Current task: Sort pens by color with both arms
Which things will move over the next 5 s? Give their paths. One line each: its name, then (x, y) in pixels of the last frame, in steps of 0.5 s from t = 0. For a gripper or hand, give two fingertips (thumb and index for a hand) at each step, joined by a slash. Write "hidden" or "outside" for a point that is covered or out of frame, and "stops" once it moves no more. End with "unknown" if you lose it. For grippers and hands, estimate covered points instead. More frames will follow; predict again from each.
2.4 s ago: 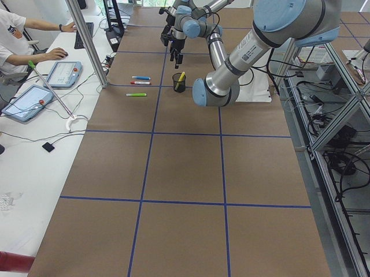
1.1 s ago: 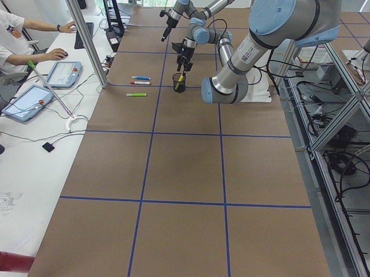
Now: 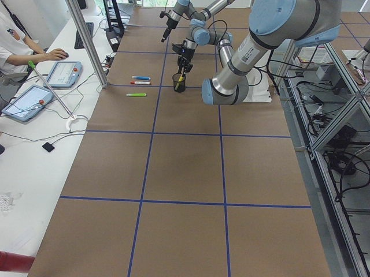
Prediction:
yellow highlighter pen: (180, 81) (180, 81) (180, 80) (180, 79) (178, 72) (167, 72) (148, 82) (130, 92) (122, 97) (125, 97) (129, 97)
robot's left gripper: (183, 77)/(179, 74) (184, 77)/(180, 74) (185, 77)/(182, 73) (184, 76)/(183, 75) (185, 67)/(183, 66) (171, 60)/(169, 58) (142, 76)/(141, 74) (125, 95)/(124, 92) (128, 96)/(127, 93) (131, 96)/(131, 94) (133, 98)/(131, 89)

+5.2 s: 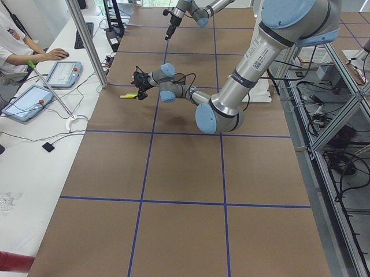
human hand (nearer the camera) on the left: (61, 52)/(68, 54) (61, 52)/(68, 54) (61, 52)/(68, 54) (61, 52)/(68, 54) (58, 52)/(65, 54) (54, 51)/(60, 54) (50, 50)/(55, 53) outside outside outside outside
robot's left gripper: (134, 98)/(132, 85) (138, 103)/(138, 90) (139, 125)/(143, 113) (137, 144)/(144, 130) (145, 160)/(153, 143) (159, 169)/(165, 151) (165, 176)/(172, 158) (168, 184)/(175, 166) (167, 192)/(173, 173) (166, 193)/(171, 173) (163, 190)/(169, 171)
robot's right gripper: (166, 41)/(169, 39) (165, 37)/(167, 36) (163, 29)/(165, 27) (164, 17)/(164, 13) (169, 8)/(168, 3) (173, 7)/(172, 3) (175, 8)/(174, 4) (175, 10)/(173, 5) (177, 11)/(176, 6) stops

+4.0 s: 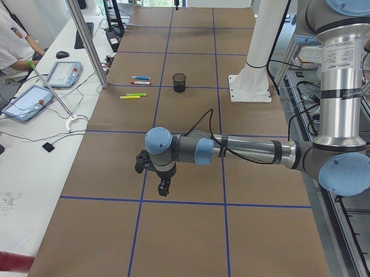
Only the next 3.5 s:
robot's left gripper: (167, 192)/(172, 173) (165, 192)/(171, 173) (163, 190)/(169, 171) (160, 189)/(167, 170) stops

